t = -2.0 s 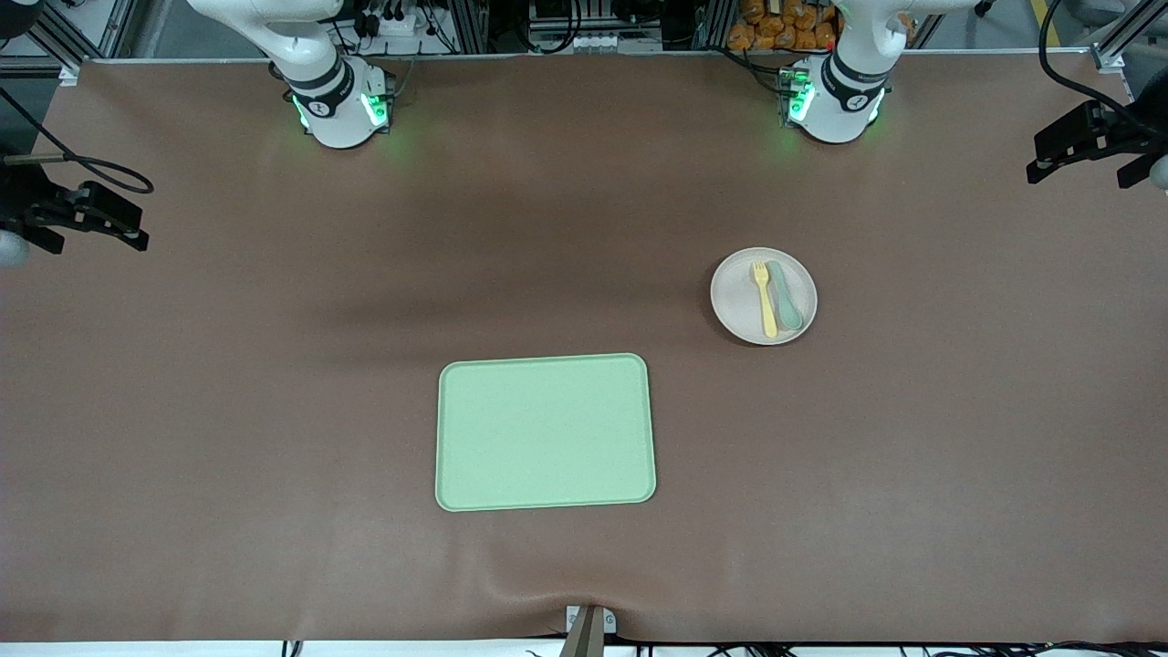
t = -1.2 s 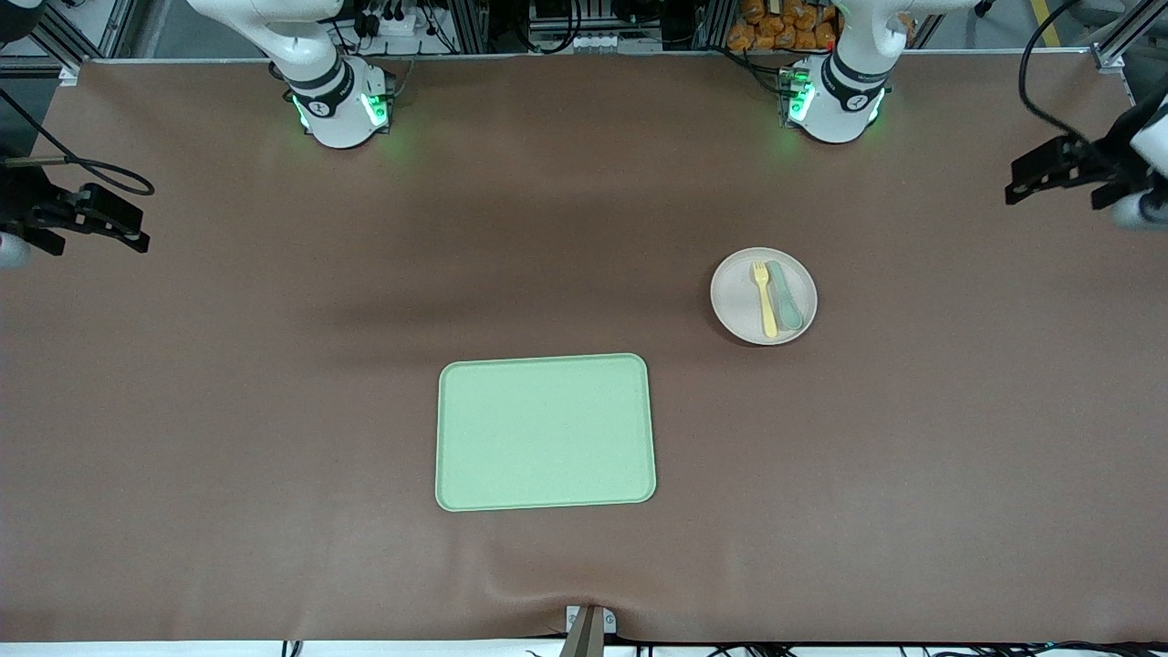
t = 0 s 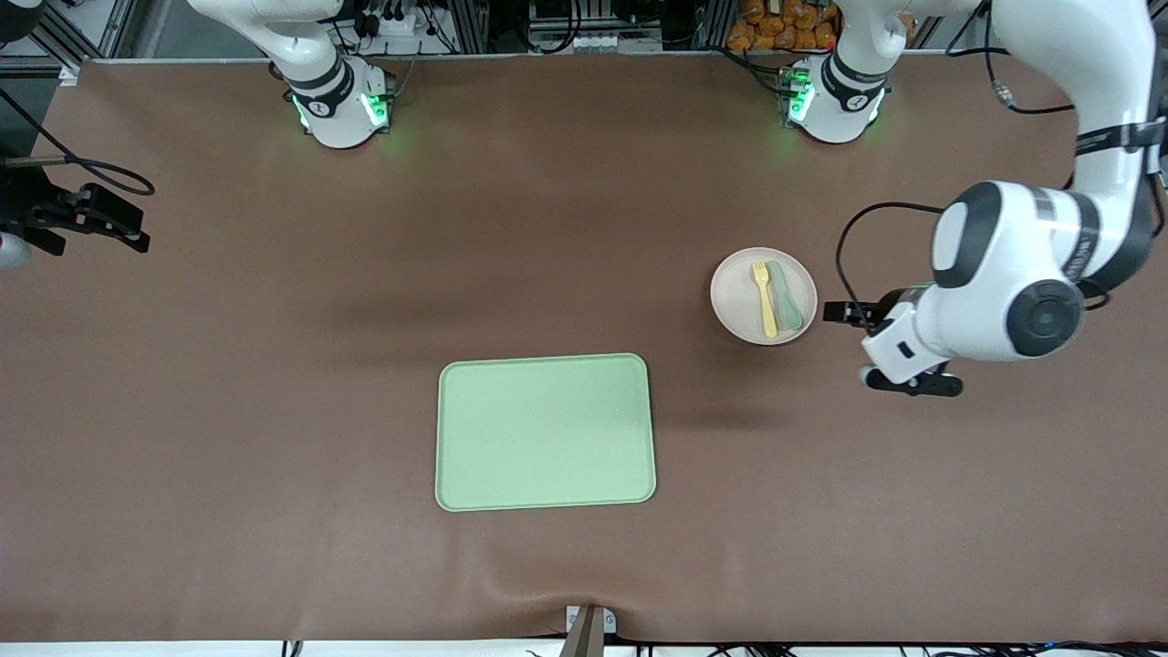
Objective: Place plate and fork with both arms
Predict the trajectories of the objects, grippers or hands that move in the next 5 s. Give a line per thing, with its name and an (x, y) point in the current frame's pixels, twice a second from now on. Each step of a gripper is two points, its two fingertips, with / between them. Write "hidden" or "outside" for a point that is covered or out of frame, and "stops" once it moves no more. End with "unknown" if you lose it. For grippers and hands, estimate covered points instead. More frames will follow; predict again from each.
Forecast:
round beige plate: (763, 296) (763, 296) (763, 296) (763, 296) (763, 296) (763, 296) (765, 294) (755, 307) (729, 337) (703, 367) (668, 388)
yellow fork: (765, 299) (765, 299) (765, 299) (765, 299) (765, 299) (765, 299) (767, 298) (755, 310) (725, 339) (695, 368) (660, 388)
grey-green spoon: (785, 296) (785, 296) (785, 296) (785, 296) (785, 296) (785, 296) (787, 296) (777, 310) (753, 339) (728, 368) (694, 388)
robot's left gripper: (829, 314)/(885, 319) (796, 297)/(847, 300) (790, 289)/(836, 291) (793, 286)/(838, 287) (798, 284)/(843, 285) (795, 292)/(840, 292) (803, 296)/(823, 296) (815, 308)/(818, 308) (813, 336)/(815, 336) (773, 363)/(776, 363) (710, 392)/(712, 392)

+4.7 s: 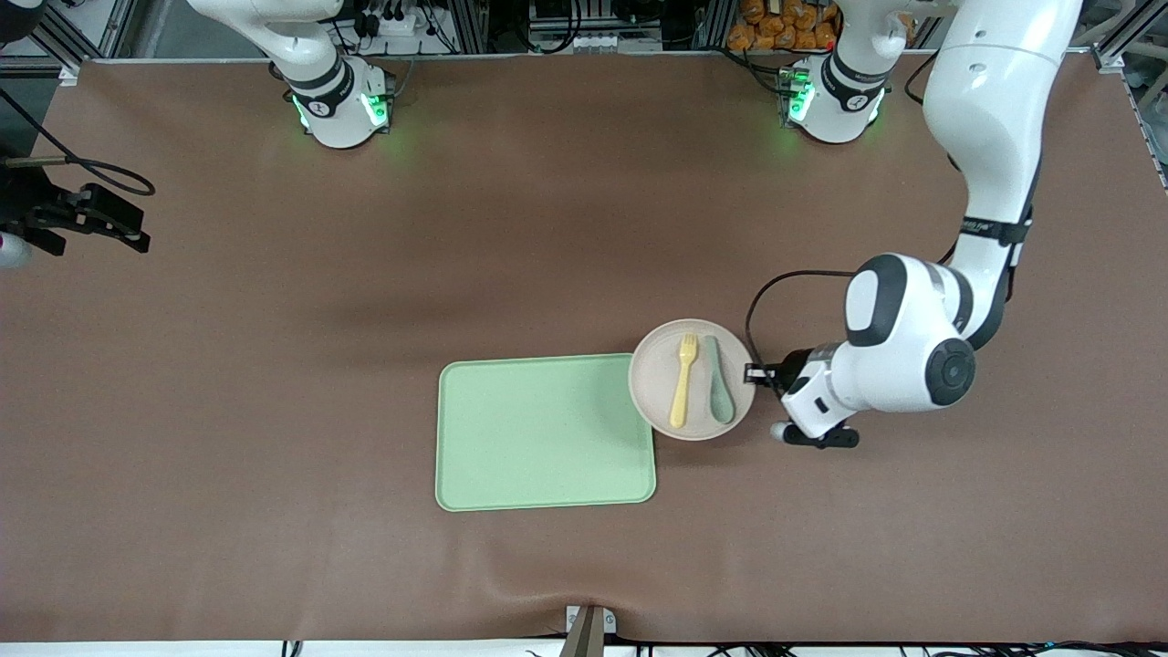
round beige plate: (692, 380) (652, 393) (612, 407) (579, 416) stops
yellow fork: (683, 380) (644, 394) (605, 409) (573, 418) (568, 411) stops
grey-green spoon: (717, 380) (677, 394) (637, 409) (604, 418) stops
robot's left gripper: (745, 378)/(747, 379) (685, 401)/(688, 402) (643, 419)/(645, 419) (626, 418)/(629, 419) (620, 415)/(625, 416) (606, 419)/(642, 428) (601, 433)/(649, 438) (723, 435)/(777, 435) (870, 367)/(935, 363) (989, 251)/(1063, 256) (1010, 232)/(1087, 239)
robot's right gripper: (66, 249)/(145, 246) (67, 249)/(145, 246) (67, 249)/(145, 246) (67, 249)/(145, 246) (66, 249)/(144, 246) (65, 249)/(143, 246) (65, 268)/(143, 266) (98, 306)/(170, 303) (172, 328)/(238, 319) (290, 373)/(346, 374) (404, 385)/(457, 397)

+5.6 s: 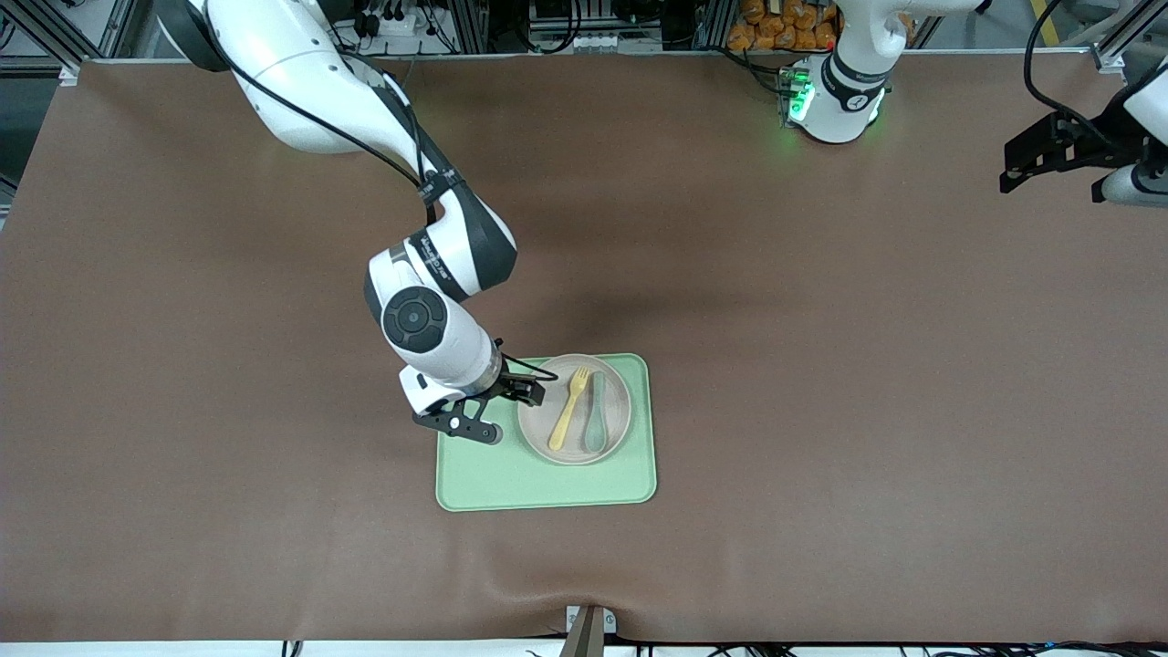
yellow fork: (569, 409) (569, 409) (569, 409) (569, 409) (569, 409) (569, 409) (567, 410) (565, 411) (546, 422) (507, 437) (482, 442)
robot's left gripper: (1005, 187)/(1090, 195) (1014, 181)/(1099, 193) (1054, 177)/(1141, 185) (1015, 168)/(1102, 175) stops
robot's right gripper: (482, 389)/(530, 400) (508, 402)/(543, 412) (537, 401)/(569, 412) (557, 399)/(581, 407) (559, 394)/(578, 399) (562, 392)/(578, 397) (567, 396)/(571, 398) (565, 399)/(569, 400) (552, 410)/(556, 411) (504, 426)/(508, 428) (482, 430)/(486, 431)

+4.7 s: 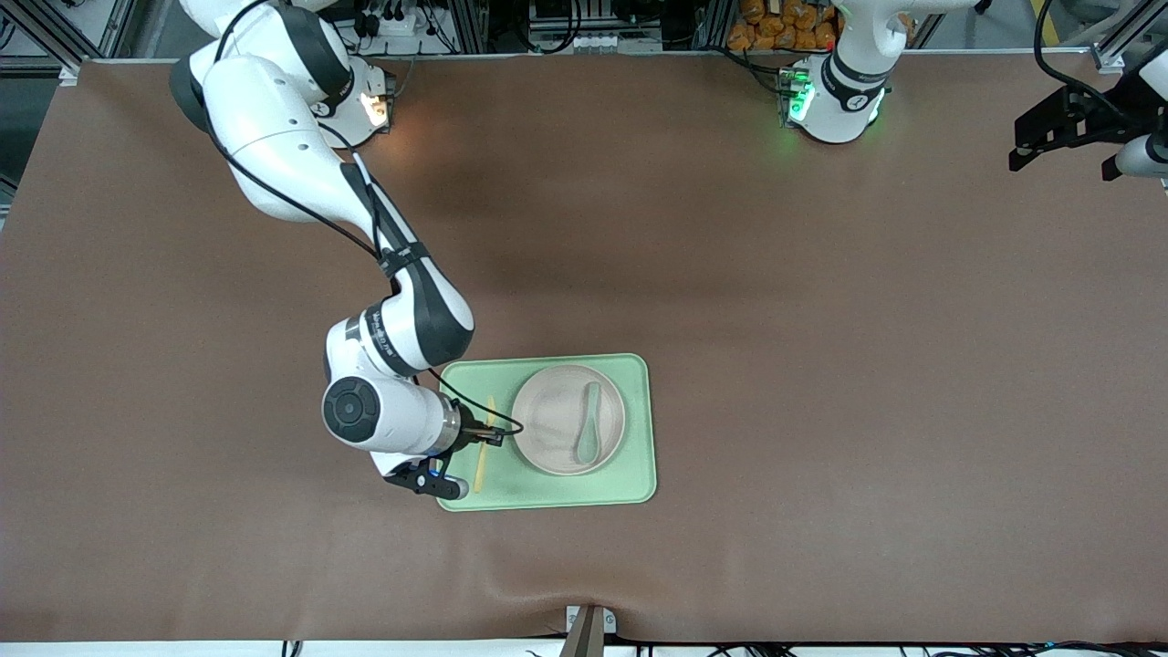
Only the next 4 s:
robot's right gripper: (486, 433)/(490, 434) (483, 432)/(487, 432) (477, 432)/(488, 433) (447, 435)/(492, 440) (360, 428)/(411, 438) (222, 398)/(280, 411) (113, 277)/(187, 282) (121, 251)/(192, 257) (94, 244)/(165, 251)

